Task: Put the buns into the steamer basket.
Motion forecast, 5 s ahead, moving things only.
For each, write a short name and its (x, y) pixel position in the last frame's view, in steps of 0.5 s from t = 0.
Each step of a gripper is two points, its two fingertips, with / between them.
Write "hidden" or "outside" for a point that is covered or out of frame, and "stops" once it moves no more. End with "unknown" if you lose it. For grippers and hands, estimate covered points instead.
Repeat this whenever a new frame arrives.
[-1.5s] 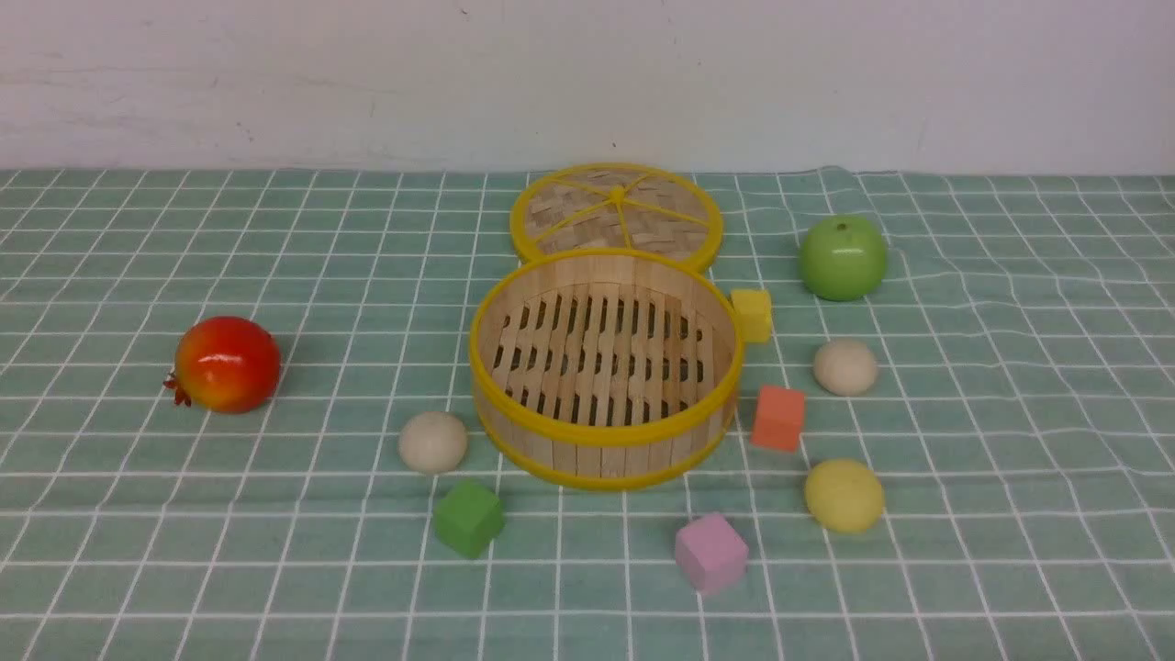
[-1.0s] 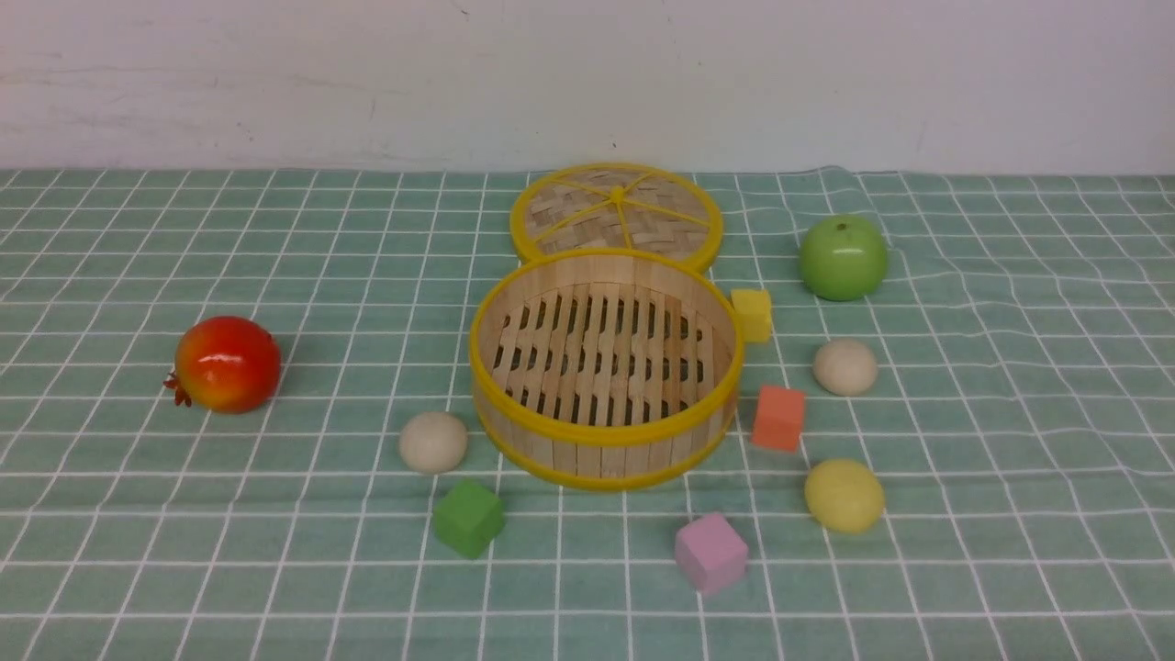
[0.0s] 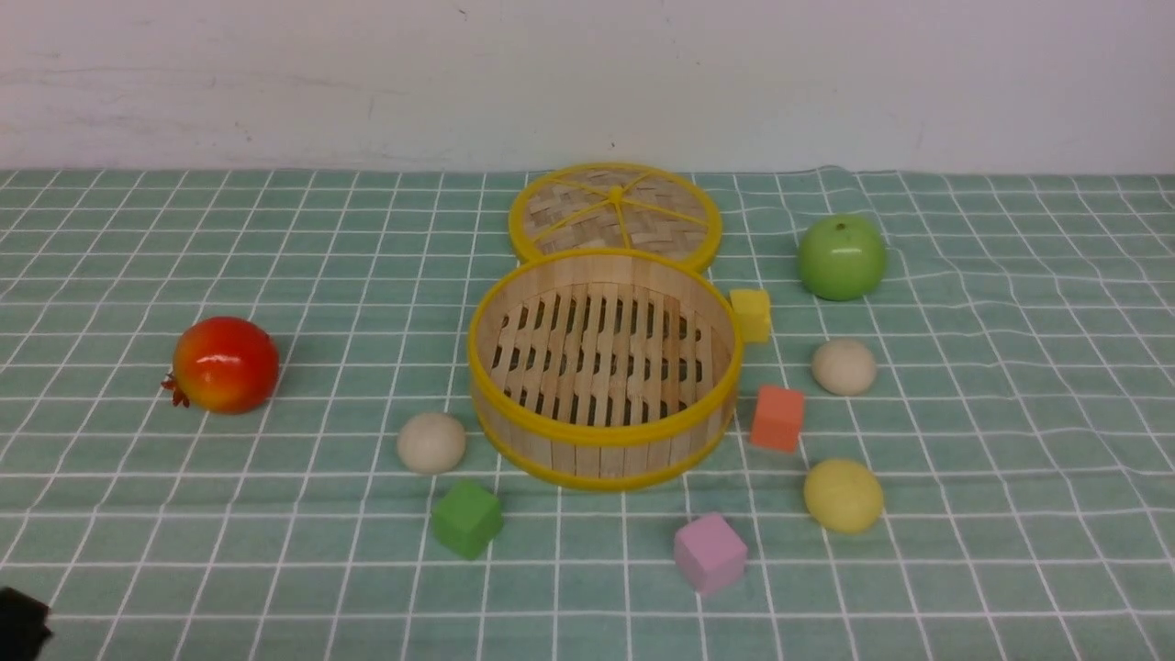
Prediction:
white bun: (433, 442) (433, 442) (433, 442) (433, 442) (433, 442) (447, 426) (517, 343) (547, 363) stops
robot's left gripper: (15, 635)/(28, 614) (105, 546)/(105, 546) (352, 518)/(352, 518) (432, 410)/(432, 410) (418, 406)/(450, 418) (425, 424)/(443, 431) (510, 290)/(511, 291) (542, 342)/(569, 351) (485, 237)/(522, 240) (290, 413)/(290, 413) (131, 528)/(131, 528)

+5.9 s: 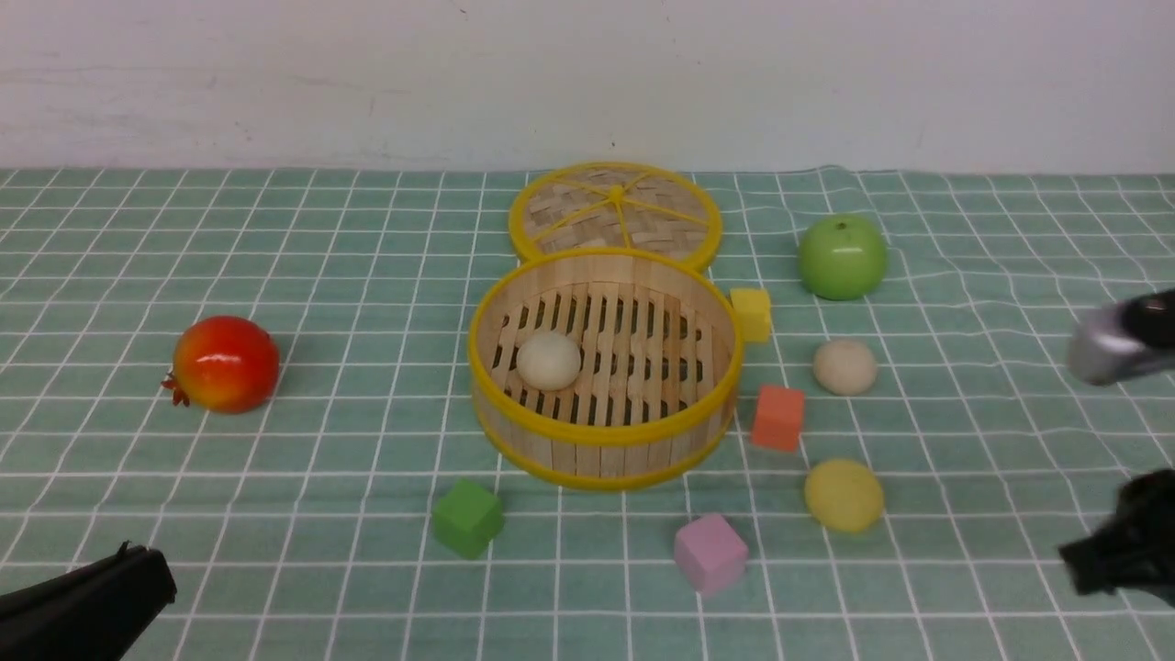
yellow bun: (845, 496) (845, 496) (845, 496) (805, 446) (705, 323) (684, 342) (662, 361) (641, 380) stops
white bun: (845, 367) (845, 367) (845, 367) (845, 367) (845, 367) (845, 367) (845, 367) (845, 367) (782, 336) (718, 305) (655, 274)
robot's right gripper: (1123, 567)/(1150, 560) (868, 488)/(894, 478) (823, 482)/(860, 474) (838, 482)/(847, 479) (715, 299)/(715, 299) (642, 376)/(662, 366) (744, 258)/(813, 233) (824, 346)/(864, 345) (825, 346)/(857, 344) (859, 324)/(860, 324) (663, 247)/(665, 247)

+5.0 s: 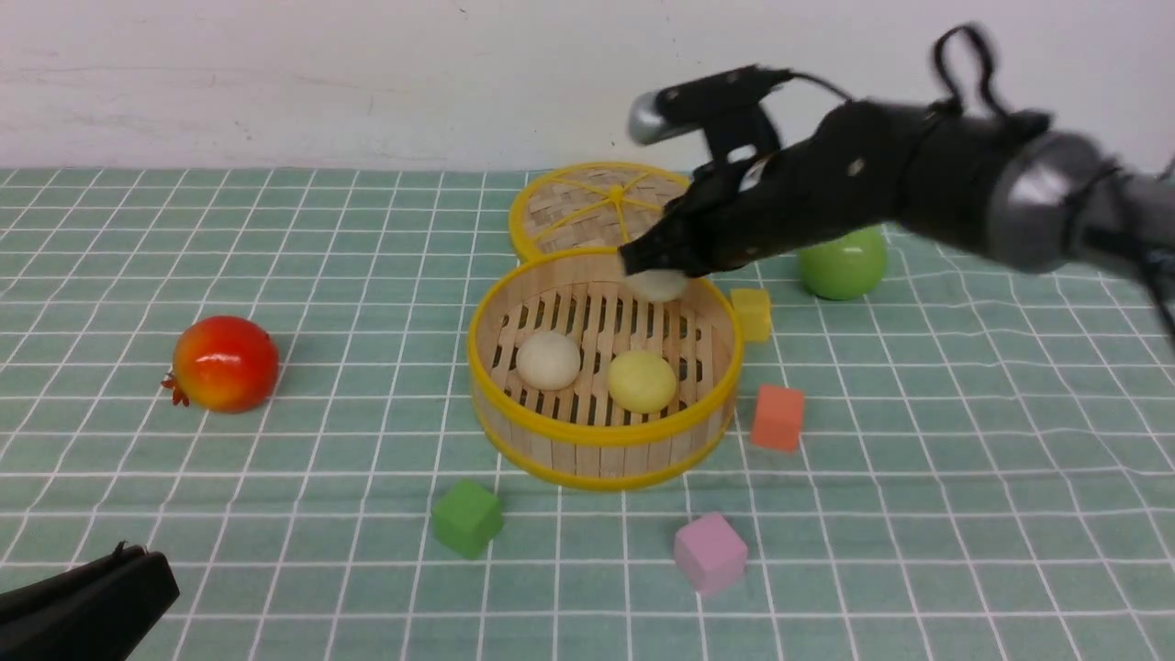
white bun: (655, 274) (635, 293) (615, 313) (595, 332) stops
robot's left gripper: (149, 572)/(161, 577) (148, 571)/(162, 577) (148, 571)/(163, 577) (147, 571)/(164, 578) (145, 570)/(165, 578) (144, 570)/(167, 579) (144, 571)/(169, 581) (143, 571)/(169, 582) outside/(2, 609) outside outside
robot's right gripper: (663, 247)/(665, 247) (578, 319)/(620, 298) (808, 257)/(859, 236) (983, 185)/(983, 185) outside outside outside stops

